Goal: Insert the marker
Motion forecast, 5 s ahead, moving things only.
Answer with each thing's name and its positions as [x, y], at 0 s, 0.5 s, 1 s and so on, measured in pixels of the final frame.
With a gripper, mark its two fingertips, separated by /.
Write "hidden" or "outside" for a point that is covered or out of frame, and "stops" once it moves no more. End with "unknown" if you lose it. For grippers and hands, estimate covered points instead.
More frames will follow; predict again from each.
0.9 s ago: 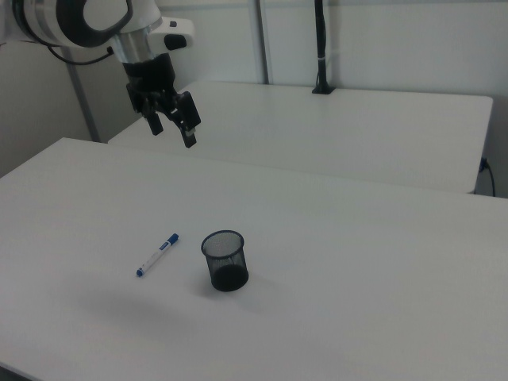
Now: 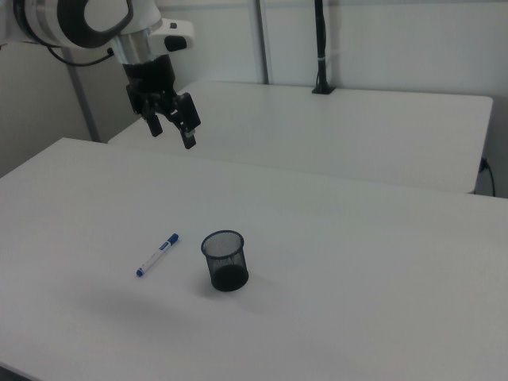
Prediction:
blue and white marker: [158, 255] [158, 255] [158, 255] [158, 255] [158, 255] [160, 249] [167, 231] [173, 213] [190, 209] [209, 209] [229, 209]
gripper: [191, 146]/[161, 135] [187, 161]/[152, 155] [182, 187]/[149, 181] [185, 212]/[158, 205] [172, 231]/[153, 224] [176, 240]/[162, 236] [175, 241]/[170, 239] [188, 210]/[183, 208] [206, 181]/[200, 179] [224, 175]/[218, 173] [243, 181]/[237, 180]

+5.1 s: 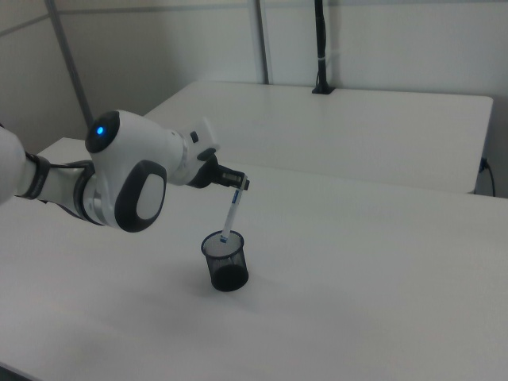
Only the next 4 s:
blue and white marker: [233, 210] [232, 219] [230, 229] [226, 235] [223, 240] [225, 249] [227, 254] stops
gripper: [247, 184]/[240, 183] [249, 195]/[243, 194] [243, 209]/[236, 208] [240, 212]/[234, 211] [233, 213]/[227, 212] [238, 211]/[227, 210] [246, 202]/[220, 197] [235, 179]/[205, 171] [186, 166]/[158, 154]

